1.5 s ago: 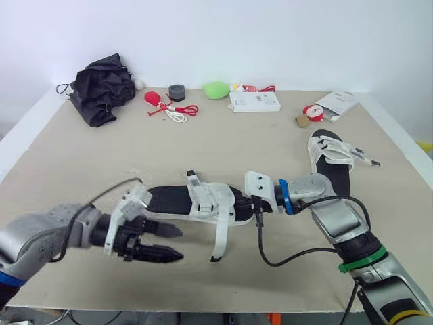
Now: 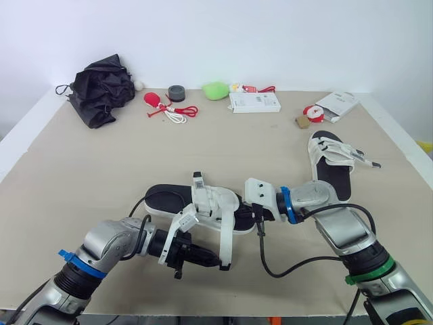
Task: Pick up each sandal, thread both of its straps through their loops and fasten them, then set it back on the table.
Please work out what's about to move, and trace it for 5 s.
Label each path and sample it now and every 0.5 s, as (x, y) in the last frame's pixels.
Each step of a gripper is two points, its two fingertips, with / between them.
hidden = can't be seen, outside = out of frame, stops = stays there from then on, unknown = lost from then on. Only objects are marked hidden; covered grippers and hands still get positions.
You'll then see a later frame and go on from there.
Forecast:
left gripper: (223, 263)/(222, 260) (220, 235)/(219, 232) (218, 211)/(217, 209) (216, 210)/(215, 207) (218, 216)/(217, 213) (220, 221)/(219, 218) (214, 217)/(213, 214) (213, 221)/(212, 219) (214, 225)/(213, 223) (217, 223)/(216, 220) (216, 226)/(216, 215)

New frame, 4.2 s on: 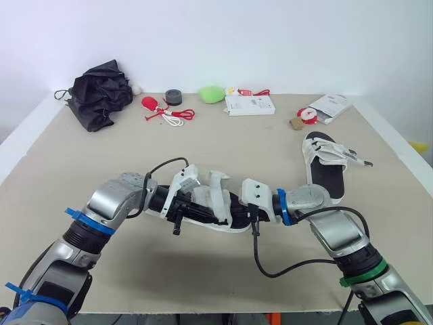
left gripper: (221, 222)/(219, 219) (215, 223)/(214, 221) (217, 228)/(218, 211) (220, 226)/(220, 214) (222, 223)/(222, 217) (220, 220)/(219, 213) (212, 214)/(210, 198) (206, 232)/(202, 213) (208, 237)/(203, 219) (213, 235)/(209, 226) (219, 222)/(217, 219)

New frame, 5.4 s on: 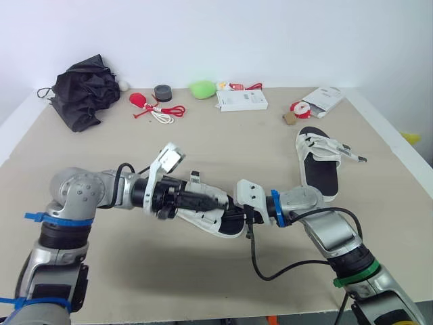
left gripper: (226, 207)/(225, 203) (223, 195)/(222, 192) (221, 184)/(219, 181) (220, 178)/(219, 175) (223, 182)/(221, 179) (227, 183)/(225, 179) (230, 184)/(229, 181) (231, 188)/(231, 182) (216, 173)/(202, 169) (199, 190)/(190, 173) (181, 207)/(177, 177)
right gripper: (217, 217)/(217, 214) (217, 217)/(217, 214) (217, 217)/(217, 214) (218, 217)/(218, 214) (219, 217)/(219, 214) (218, 217)/(218, 214) (218, 217)/(218, 214) (218, 217)/(218, 214) (219, 217)/(219, 214) (238, 211)/(238, 208) (257, 205)/(257, 202)

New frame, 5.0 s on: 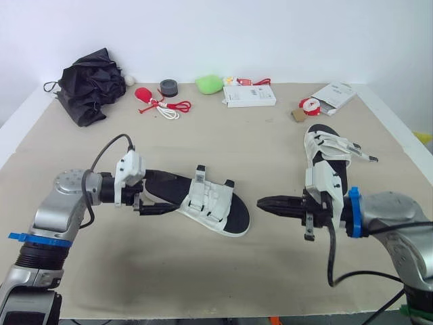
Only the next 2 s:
black sandal with white straps: (198, 201) (199, 201) (191, 193) (141, 156) (109, 156)
left gripper: (181, 207)/(177, 177) (193, 220)/(180, 196) (198, 209)/(185, 189) (161, 180)/(159, 155) (139, 169)/(137, 148)
right gripper: (257, 205)/(257, 202) (248, 216)/(248, 213) (245, 209)/(245, 207) (242, 190)/(243, 187) (233, 187)/(233, 184)

